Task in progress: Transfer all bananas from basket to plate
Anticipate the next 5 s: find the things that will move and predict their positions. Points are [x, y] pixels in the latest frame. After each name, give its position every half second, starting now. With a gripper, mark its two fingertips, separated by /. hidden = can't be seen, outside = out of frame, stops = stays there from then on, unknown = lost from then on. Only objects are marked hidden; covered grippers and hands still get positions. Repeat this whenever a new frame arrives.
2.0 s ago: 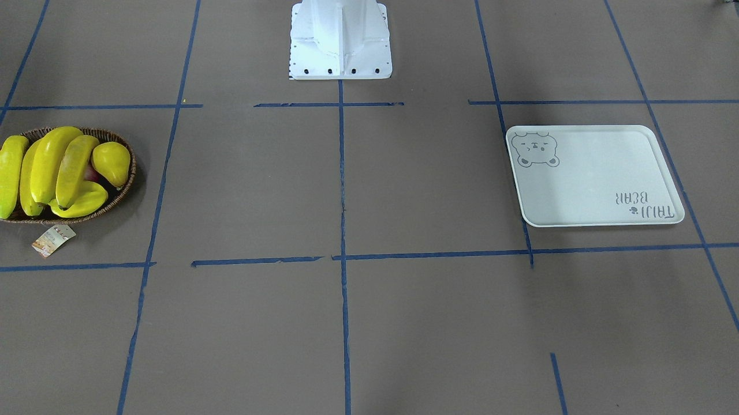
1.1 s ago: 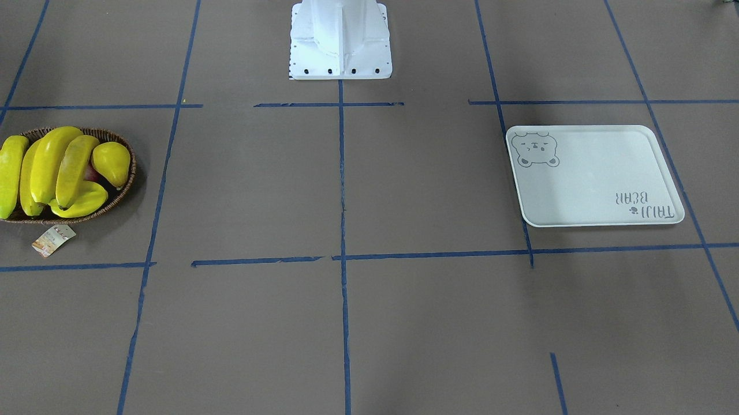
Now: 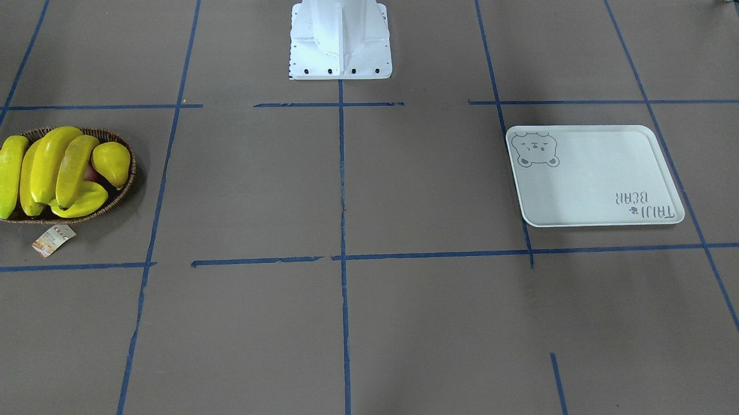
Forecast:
robot's right gripper: outside outside outside outside outside [9, 123]/outside [22, 134]/outside [28, 143]/outside [27, 145]/outside [27, 146]/outside [21, 149]/[2, 153]

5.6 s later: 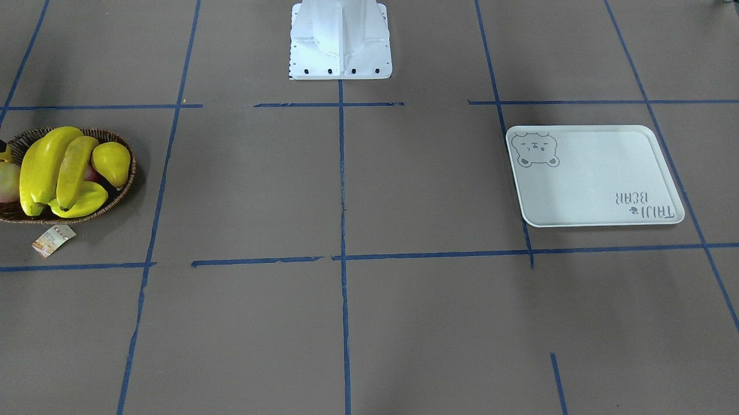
greenish-yellow banana: hidden hidden hidden hidden hidden [219, 137] [273, 109] [311, 73] [321, 66] [324, 64] [326, 62]
robot's left gripper: outside outside outside outside [727, 177]/[695, 168] [594, 187]/[565, 174] [490, 163]/[468, 151] [403, 121]/[386, 106] [359, 81]/[341, 62] [345, 78]/[325, 58] [339, 75]/[319, 55]
robot's right gripper: [5, 148]/outside outside outside [69, 137]/[48, 146] [180, 127]/[160, 135] [255, 110]/[238, 119] [301, 78]/[286, 91] [333, 42]/[320, 59] [340, 36]/[326, 52] [343, 31]/[330, 48] [346, 27]/[333, 44]

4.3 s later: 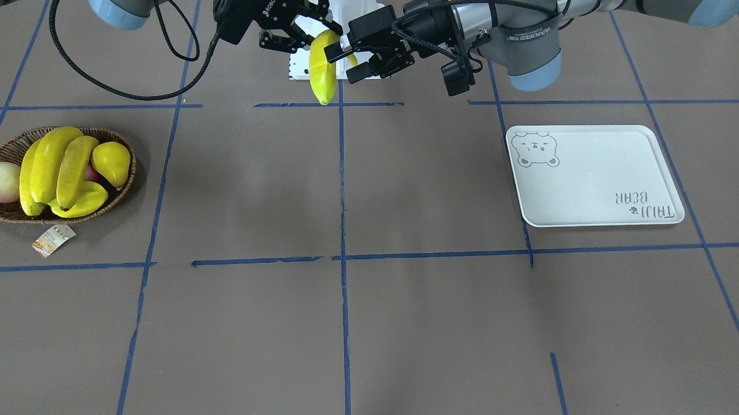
greenish-yellow banana: [323, 65] [325, 63] [327, 61] [332, 65] [343, 77] [353, 88] [407, 109] [492, 136] [557, 156] [606, 171] [630, 179]
robot's left gripper: [348, 77]/[329, 57] [341, 77]/[321, 57] [338, 75]/[318, 56] [328, 70]/[318, 60] [329, 71]/[321, 64] [339, 86]/[331, 78] [403, 140]/[394, 135] [502, 156]/[490, 155] [576, 175]/[565, 179] [631, 190]/[620, 196] [645, 193]/[634, 200]
robot's right gripper: [341, 34]/[328, 50] [345, 28]/[332, 45] [346, 26]/[333, 43] [347, 26]/[334, 43] [354, 11]/[326, 46] [350, 8]/[319, 46] [310, 34]/[278, 71] [231, 96]/[196, 124] [216, 111]/[180, 135] [215, 116]/[179, 139] [215, 120]/[179, 142]

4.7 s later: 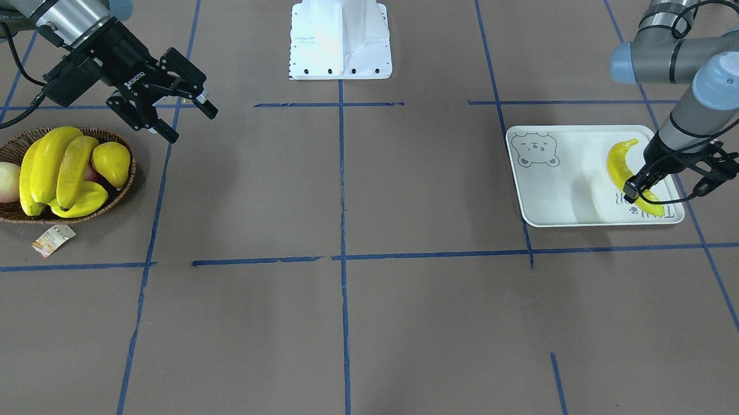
robot's left gripper: [639, 192]/[629, 199] [649, 192]/[638, 199] [656, 189]/[643, 196] [667, 184]/[638, 202] [675, 196]/[646, 213] [662, 199]/[633, 210] [638, 189]/[610, 195] [629, 185]/[603, 190] stops
robot's right gripper: [215, 118]/[179, 140] [216, 119]/[180, 142] [218, 119]/[183, 141] [216, 119]/[180, 142] [163, 138]/[127, 154] [121, 153]/[77, 160] [90, 133]/[43, 139] [71, 143]/[24, 148] [68, 143]/[26, 147] [68, 140]/[32, 143] [68, 142]/[34, 144]

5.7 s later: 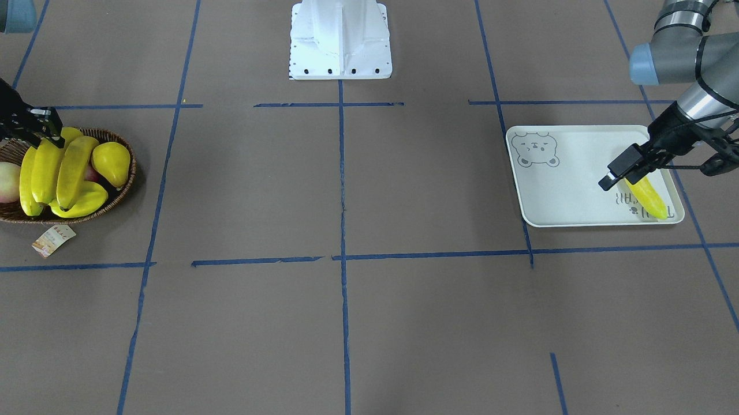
large yellow banana: [48, 161] [37, 156] [25, 151] [27, 146] [107, 142] [204, 117] [306, 83] [330, 76] [353, 70] [361, 68] [362, 68]
robot's left gripper: [628, 182]/[603, 187] [628, 182]/[603, 187] [628, 182]/[602, 187] [626, 182]/[601, 187] [618, 186]/[592, 190] [566, 195]/[537, 192] [509, 171]/[488, 163] [460, 134]/[443, 119] [413, 91]/[393, 70] [382, 84]/[362, 62] [365, 84]/[345, 63]
robot's right gripper: [63, 144]/[42, 146] [63, 138]/[45, 141] [40, 129]/[21, 131] [29, 130]/[11, 134] [104, 121]/[88, 130] [219, 90]/[203, 102] [310, 58]/[294, 71] [348, 39]/[334, 54] [361, 44]/[346, 58] [366, 42]/[351, 56] [366, 41]/[352, 56]

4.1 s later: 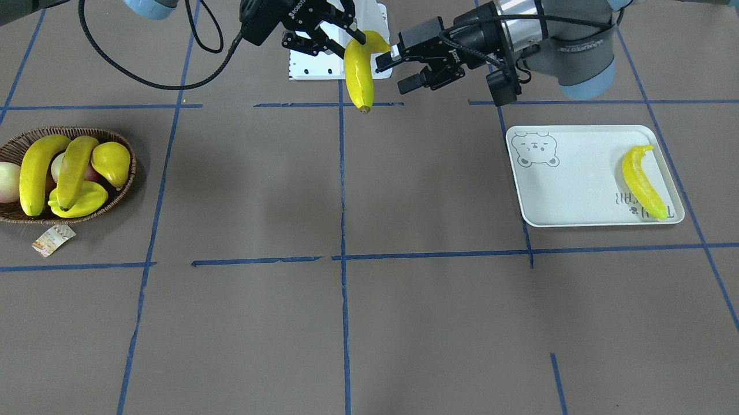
large yellow banana: [360, 68] [361, 68] [362, 68] [363, 67] [364, 66] [435, 90] [506, 114] [571, 137] [600, 152] [629, 166] [622, 179]
robot's left gripper: [401, 88]/[381, 67] [376, 83]/[356, 61] [363, 83]/[344, 64] [356, 81]/[345, 70] [357, 79]/[347, 69] [381, 104]/[371, 96] [491, 147]/[482, 144] [571, 153]/[562, 154] [619, 176]/[608, 177] [633, 182]/[622, 184] [642, 181]/[621, 182]
robot's right gripper: [364, 43]/[349, 57] [366, 42]/[351, 56] [367, 41]/[352, 55] [367, 40]/[352, 55] [371, 25]/[338, 58] [366, 22]/[332, 57] [338, 44]/[302, 76] [319, 65]/[284, 93] [313, 72]/[278, 98] stops

